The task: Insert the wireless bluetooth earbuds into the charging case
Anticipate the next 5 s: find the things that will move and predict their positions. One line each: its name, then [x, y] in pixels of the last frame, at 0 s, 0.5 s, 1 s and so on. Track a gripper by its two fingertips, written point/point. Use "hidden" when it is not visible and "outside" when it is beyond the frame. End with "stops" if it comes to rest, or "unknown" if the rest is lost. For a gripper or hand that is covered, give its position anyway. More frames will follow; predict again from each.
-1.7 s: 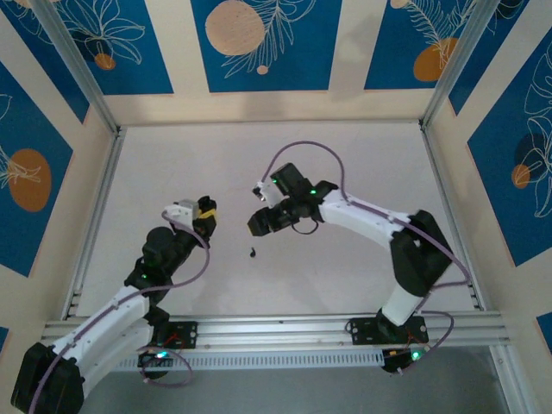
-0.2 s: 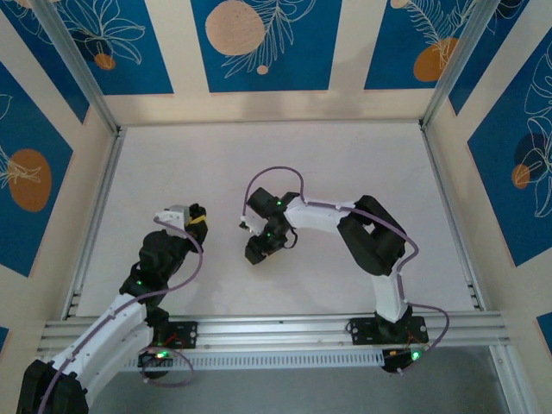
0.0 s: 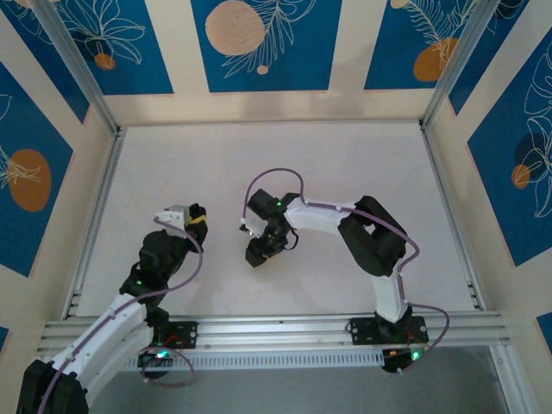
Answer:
round black charging case: [195, 210] [195, 210] [195, 211] [196, 211] [196, 211] [196, 211] [196, 211] [196, 211] [196, 212] [198, 212] [230, 214]
robot's left gripper: [198, 216]/[202, 216] [198, 216]/[202, 216] [198, 216]/[203, 217] [198, 217]/[203, 217] [198, 217]/[203, 217] [198, 217]/[203, 217] [198, 217]/[203, 217] [198, 217]/[203, 217] [198, 217]/[203, 218] [201, 218]/[206, 219] [227, 219]/[230, 221]
robot's right gripper: [253, 265]/[262, 258] [247, 248]/[256, 240] [251, 258]/[259, 251] [253, 265]/[260, 260] [250, 261]/[260, 256] [250, 253]/[261, 246] [248, 258]/[259, 252] [247, 259]/[256, 255] [250, 259]/[256, 256] [251, 258]/[256, 256] [259, 239]/[264, 237]

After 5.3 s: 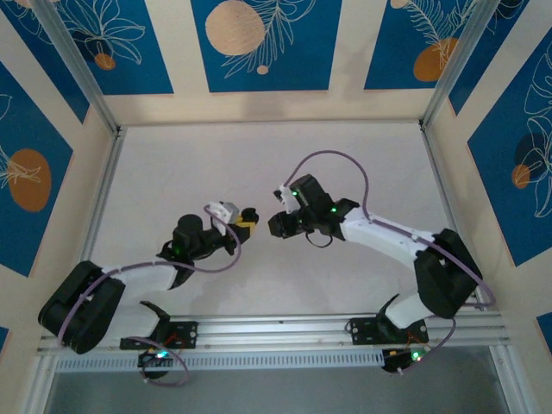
round black charging case: [249, 215] [263, 214] [266, 213] [265, 211] [264, 210] [264, 209] [263, 208] [264, 210] [266, 214] [267, 219] [273, 213]
robot's left gripper: [250, 220]/[253, 223] [266, 219]/[268, 222] [267, 218]/[269, 222] [268, 215]/[271, 219] [267, 215]/[270, 218] [267, 214]/[269, 218] [266, 212]/[268, 216] [264, 216]/[266, 220] [269, 227]/[270, 232] [269, 226]/[270, 232] [271, 211]/[273, 215]
robot's right gripper: [270, 228]/[274, 227] [274, 212]/[278, 209] [270, 207]/[274, 205] [266, 209]/[270, 206] [263, 210]/[269, 206] [262, 213]/[271, 204] [266, 209]/[276, 200] [271, 207]/[280, 198] [270, 214]/[274, 207] [273, 224]/[274, 217] [303, 198]/[310, 196]

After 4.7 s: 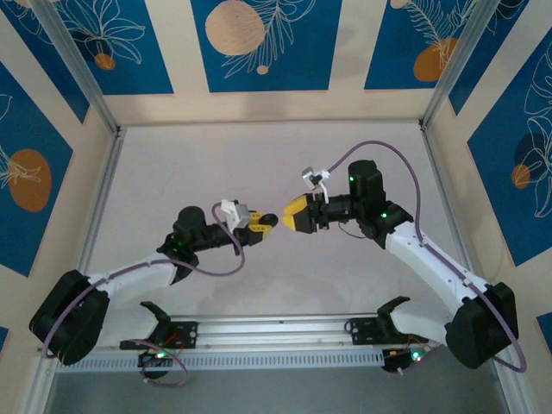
round black charging case: [268, 221] [276, 207] [290, 201] [295, 206] [296, 210] stops
robot's left gripper: [269, 221]/[271, 226] [271, 209]/[274, 211] [290, 204]/[293, 204] [296, 209]/[300, 208] [295, 213]/[300, 211] [292, 213]/[299, 210] [279, 213]/[292, 211] [255, 192]/[274, 193] [169, 192]/[204, 193] [140, 222]/[174, 219] [153, 216]/[185, 215]
robot's right gripper: [283, 220]/[284, 211] [310, 199]/[318, 200] [316, 201]/[325, 203] [324, 200]/[333, 202] [327, 202]/[336, 205] [329, 203]/[338, 206] [332, 203]/[341, 206] [338, 201]/[348, 204] [356, 190]/[380, 195] [365, 198]/[391, 203] [345, 193]/[370, 192]

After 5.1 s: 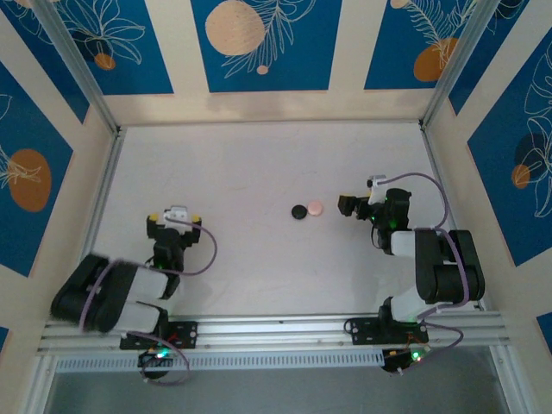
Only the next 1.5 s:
robot's left gripper: [158, 214]/[190, 215] [158, 193]/[189, 193] stops

